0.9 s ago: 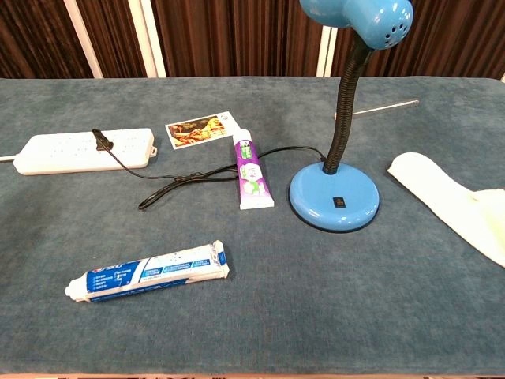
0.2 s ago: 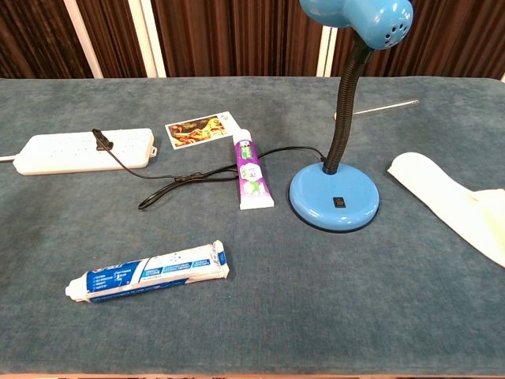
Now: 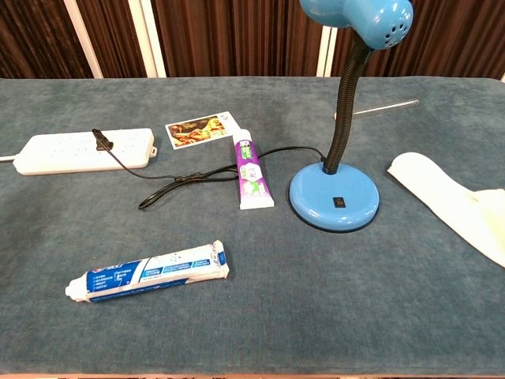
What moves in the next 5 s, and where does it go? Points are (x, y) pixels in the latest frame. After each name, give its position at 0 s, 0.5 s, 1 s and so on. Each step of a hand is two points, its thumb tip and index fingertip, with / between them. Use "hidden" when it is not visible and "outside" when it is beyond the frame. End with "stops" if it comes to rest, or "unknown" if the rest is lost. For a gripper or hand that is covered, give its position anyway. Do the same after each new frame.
right robot hand: outside outside (454, 222)/(413, 152) (398, 226)/(359, 175) (377, 228)/(341, 183) (373, 232)/(339, 188) (372, 237)/(339, 194) (373, 243)/(338, 199) (373, 249)/(338, 202) (372, 244)/(337, 199) (402, 220)/(370, 163)

